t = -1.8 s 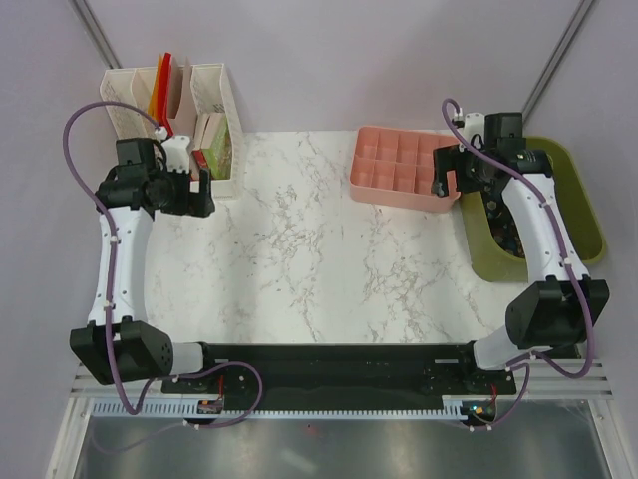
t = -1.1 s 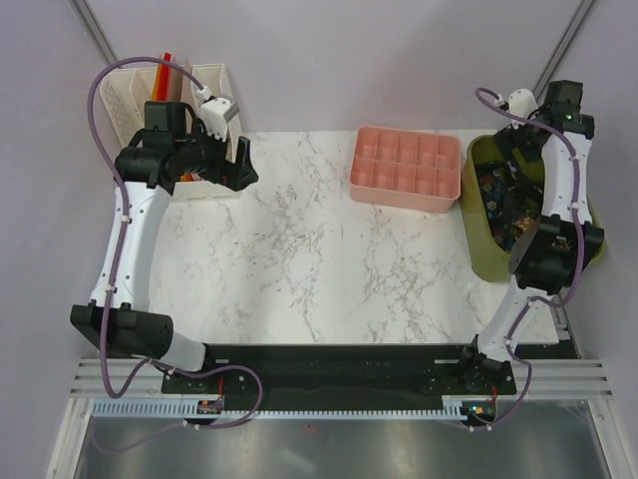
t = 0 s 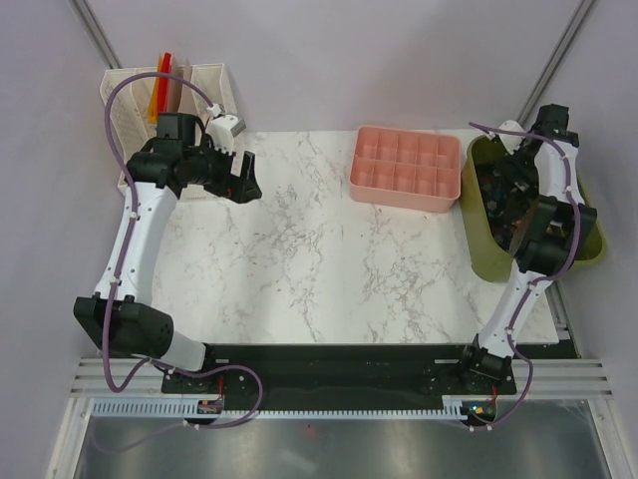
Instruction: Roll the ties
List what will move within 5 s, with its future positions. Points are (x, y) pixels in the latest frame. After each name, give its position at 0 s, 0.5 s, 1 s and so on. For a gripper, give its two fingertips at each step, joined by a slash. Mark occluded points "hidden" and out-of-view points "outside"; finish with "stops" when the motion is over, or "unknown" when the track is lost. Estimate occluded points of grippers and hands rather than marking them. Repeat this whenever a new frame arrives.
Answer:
dark floral tie: (511, 203) (511, 203) (511, 203) (457, 183) (402, 163) (347, 143) (336, 120) (327, 110) (325, 110) (324, 105) (327, 121)
robot's left gripper: (233, 182)/(260, 193) (234, 182)/(261, 194) (234, 182)/(260, 194) (224, 176)/(254, 187) (212, 177)/(239, 181) (236, 201)/(257, 219) (267, 214)/(282, 235) (293, 200)/(303, 225) (306, 225)/(308, 257) (309, 209)/(319, 237) (299, 216)/(303, 225)
robot's right gripper: (520, 187)/(543, 167) (527, 199)/(544, 180) (538, 189)/(538, 189) (580, 96)/(580, 96) (488, 31)/(488, 31) (366, 84)/(366, 84) (349, 63)/(349, 63) (341, 35)/(341, 35) (331, 35)/(331, 35) (332, 32)/(332, 32) (339, 49)/(339, 49)

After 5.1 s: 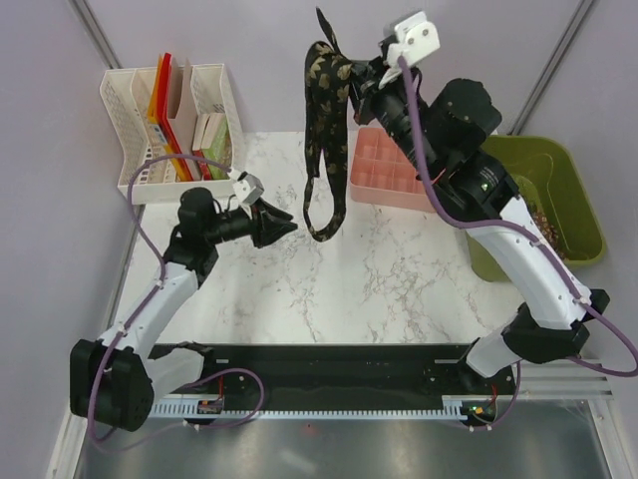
dark floral tie: (328, 124) (365, 169) (341, 136) (338, 135) (313, 206) (289, 267) (297, 285) (307, 287) (304, 283) stops
robot's left gripper: (293, 216)/(297, 224) (261, 227)/(272, 254) (302, 220)/(310, 249) (317, 234)/(317, 234) (241, 227)/(241, 227) (190, 248)/(190, 248) (171, 254)/(172, 262) (182, 253)/(185, 273) (185, 252)/(190, 267) (182, 254)/(188, 272) (186, 261)/(193, 278)
robot's right gripper: (341, 57)/(341, 57) (368, 119)/(368, 119) (359, 72)/(359, 72) (351, 71)/(351, 71) (376, 195)/(376, 195) (348, 255)/(348, 255) (356, 294)/(360, 263) (380, 302)/(383, 286) (380, 278)/(387, 262) (315, 265)/(325, 254) (308, 266)/(315, 259)

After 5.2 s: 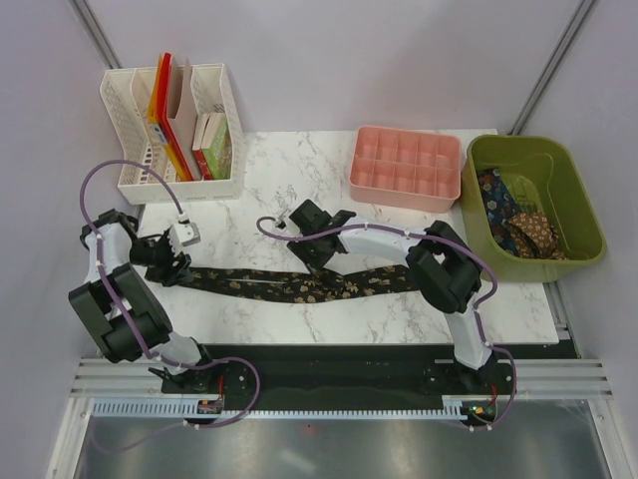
dark floral tie: (304, 283) (303, 282) (302, 280) (304, 282) (304, 282) (305, 282) (308, 282) (317, 283) (317, 283) (318, 282) (321, 275)
robot's left gripper: (186, 260)/(193, 278) (185, 257)/(192, 275) (197, 254)/(202, 273) (228, 257)/(228, 278) (236, 262)/(234, 280) (236, 270)/(235, 275) (231, 271)/(231, 276) (231, 279)/(230, 296) (234, 267)/(234, 295) (250, 272)/(247, 295) (256, 270)/(255, 287)
robot's right gripper: (310, 269)/(316, 262) (311, 265)/(311, 265) (346, 254)/(346, 254) (374, 265)/(382, 255) (375, 262)/(385, 250) (375, 270)/(385, 259) (375, 270)/(385, 262) (380, 265)/(389, 256) (373, 272)/(381, 262) (385, 268)/(392, 261) (389, 254)/(397, 246)

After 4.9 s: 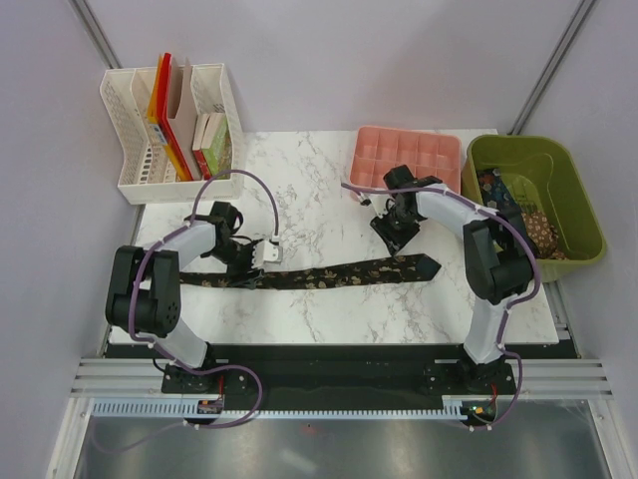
robot's left gripper: (256, 270)/(255, 287) (250, 266)/(252, 287) (228, 255)/(233, 278) (158, 251)/(177, 257) (157, 271)/(173, 269) (162, 275)/(176, 272) (162, 275)/(176, 271) (165, 276)/(179, 272) (166, 273)/(179, 269) (171, 266)/(178, 263) (177, 254)/(178, 254)
robot's right gripper: (391, 254)/(399, 247) (370, 271)/(379, 256) (380, 272)/(388, 258) (376, 257)/(386, 244) (315, 257)/(322, 246) (263, 277)/(270, 258) (233, 294)/(235, 273) (227, 286)/(230, 267) (228, 280)/(231, 266) stops

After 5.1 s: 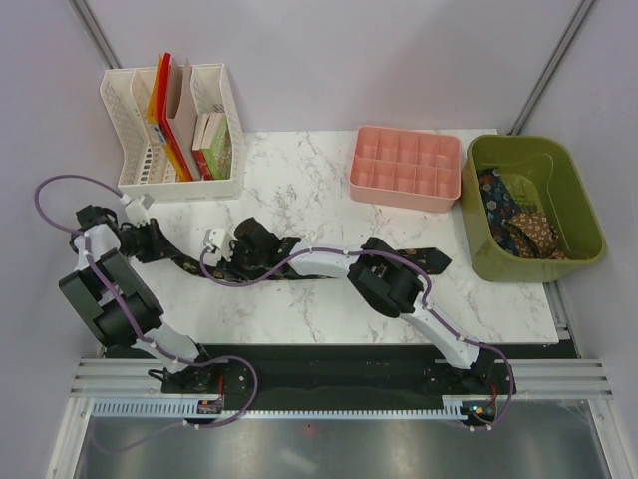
robot's left gripper: (179, 253)/(179, 253) (202, 253)/(202, 253) (217, 255)/(217, 255) (226, 262)/(227, 261) (225, 264)/(230, 263) (226, 264)/(230, 263) (226, 265)/(228, 264) (226, 265)/(227, 264) (225, 264)/(229, 261) (195, 226)/(216, 240) (192, 221)/(205, 248)
robot's right gripper: (227, 280)/(230, 268) (231, 264)/(239, 252) (239, 266)/(248, 266) (237, 262)/(247, 268) (229, 266)/(239, 273) (231, 269)/(240, 275) (228, 268)/(237, 273) (228, 270)/(236, 273) (234, 272)/(234, 272) stops

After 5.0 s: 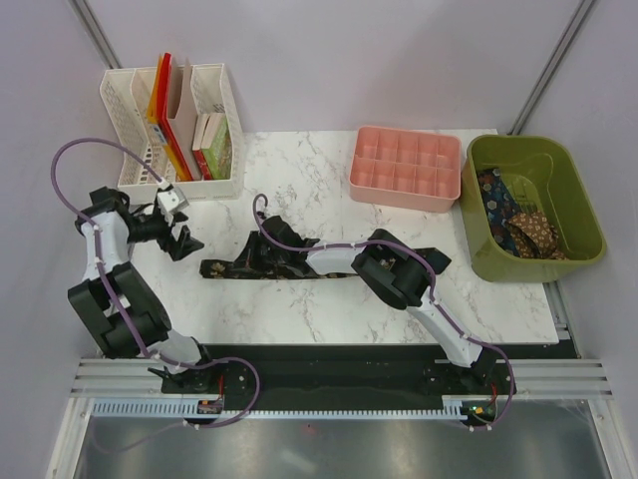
robot's left gripper: (189, 219)/(204, 244) (207, 246)/(211, 277) (214, 258)/(214, 277) (213, 268)/(213, 275) (214, 270)/(213, 277) (213, 266)/(213, 278) (203, 253)/(203, 273) (207, 262)/(207, 273) (208, 269)/(208, 275) stops

